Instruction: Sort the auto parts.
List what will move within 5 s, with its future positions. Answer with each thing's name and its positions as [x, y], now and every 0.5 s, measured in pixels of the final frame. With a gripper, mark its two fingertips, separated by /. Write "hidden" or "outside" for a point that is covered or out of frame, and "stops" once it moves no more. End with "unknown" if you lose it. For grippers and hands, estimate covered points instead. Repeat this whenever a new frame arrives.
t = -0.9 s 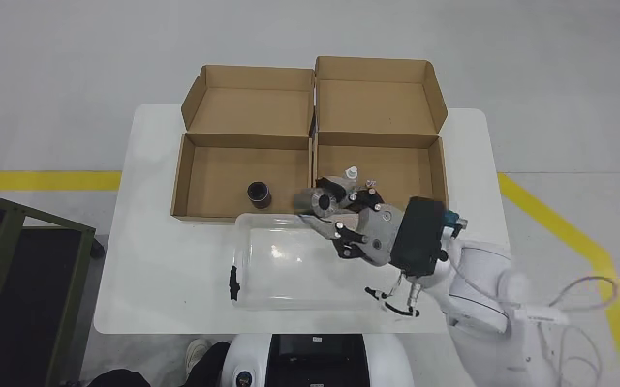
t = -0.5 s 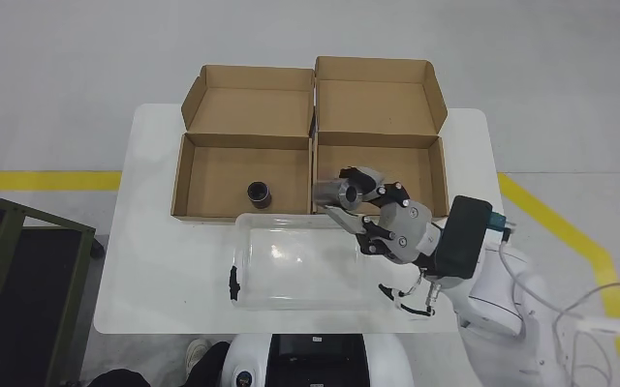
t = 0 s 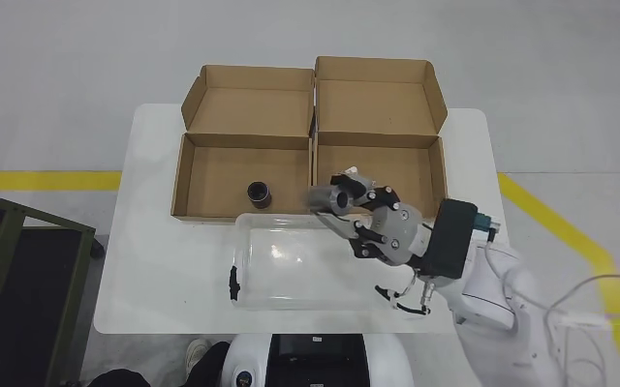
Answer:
silver metal cylindrical bushing: [329, 199] [294, 206] [282, 204] [280, 197] [282, 194] [284, 192] hidden hidden hidden [287, 193] [287, 193]
robot's right gripper: [319, 210]/[331, 181] [278, 216]/[289, 191] [267, 212]/[277, 193] [267, 198]/[277, 182] [272, 187]/[283, 174] [275, 189]/[285, 176] [272, 192]/[288, 174] [257, 194]/[275, 169] [246, 223]/[273, 167] [306, 223]/[346, 160] [371, 224]/[419, 172]

